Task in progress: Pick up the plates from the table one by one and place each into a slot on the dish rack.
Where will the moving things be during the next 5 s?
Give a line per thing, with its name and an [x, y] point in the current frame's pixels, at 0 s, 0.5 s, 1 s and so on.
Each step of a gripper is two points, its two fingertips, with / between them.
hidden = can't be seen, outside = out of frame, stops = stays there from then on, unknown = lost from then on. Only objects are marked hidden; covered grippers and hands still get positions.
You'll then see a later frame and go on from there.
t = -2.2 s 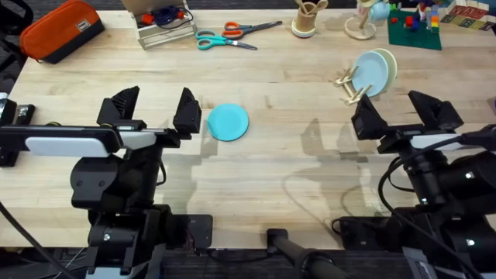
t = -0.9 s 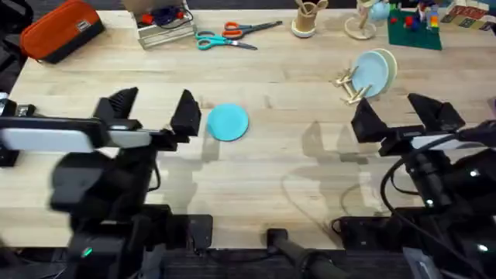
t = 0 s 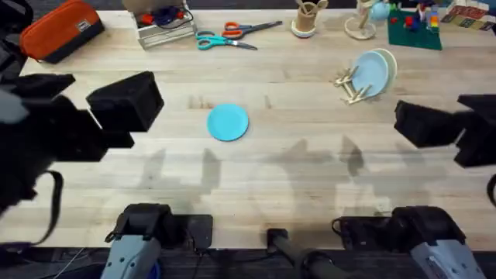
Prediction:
robot's left gripper: [71, 74]/[140, 71] [81, 68]/[147, 64] [101, 77]/[161, 72] [104, 77]/[161, 72] [133, 74]/[133, 74] [162, 71]/[162, 70] [196, 98]/[196, 98] [210, 111]/[210, 111] [214, 117]/[214, 117] [219, 115]/[219, 115] [219, 113]/[219, 113]
robot's right gripper: [405, 103]/[462, 98] [404, 86]/[460, 82] [414, 85]/[473, 82] [408, 83]/[465, 80] stops

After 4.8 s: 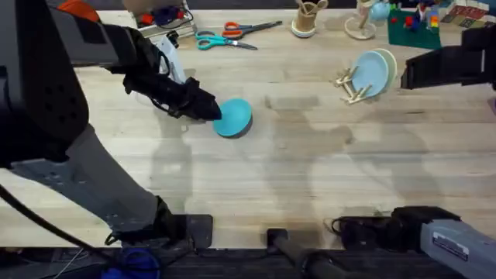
robot's right gripper: [409, 82]/[466, 80] [402, 82]/[455, 80] [388, 82]/[435, 82] [387, 81]/[433, 83] [386, 80]/[433, 84] [350, 59]/[387, 76] [288, 72]/[322, 84] [255, 91]/[288, 99] [245, 105]/[275, 115] [232, 104]/[261, 115] [230, 104]/[257, 117]

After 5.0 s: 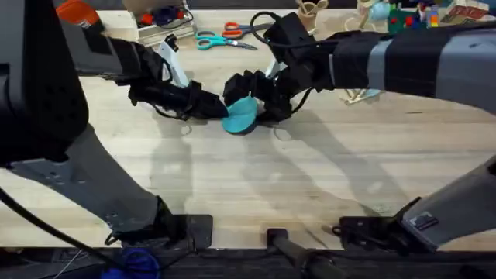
teal plate: [239, 113] [238, 111] [243, 113] [280, 101] [326, 84] [374, 67] [399, 56] [378, 56] [369, 64] [365, 73] [366, 77]
robot's left gripper: [226, 113]/[226, 113] [225, 112]/[225, 112] [224, 118]/[224, 118] [207, 109]/[207, 109] [179, 113]/[179, 113] [149, 110]/[191, 109] [149, 110]/[191, 109] [148, 110]/[190, 109] [149, 116]/[191, 115] stops
robot's right gripper: [230, 104]/[257, 117] [242, 109]/[243, 109] [245, 113]/[245, 113] [272, 101]/[272, 101] [338, 80]/[338, 80] [381, 65]/[381, 65] [406, 54]/[407, 54] [382, 52]/[382, 52] [372, 60]/[372, 60] [367, 70]/[367, 69] [362, 71]/[372, 68]

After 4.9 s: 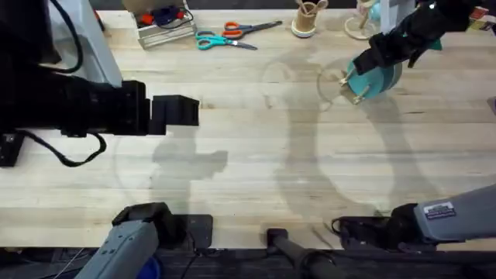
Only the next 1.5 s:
robot's right gripper: [363, 71]/[372, 68] [374, 60]/[390, 54] [398, 41]/[452, 24] [437, 51]/outside

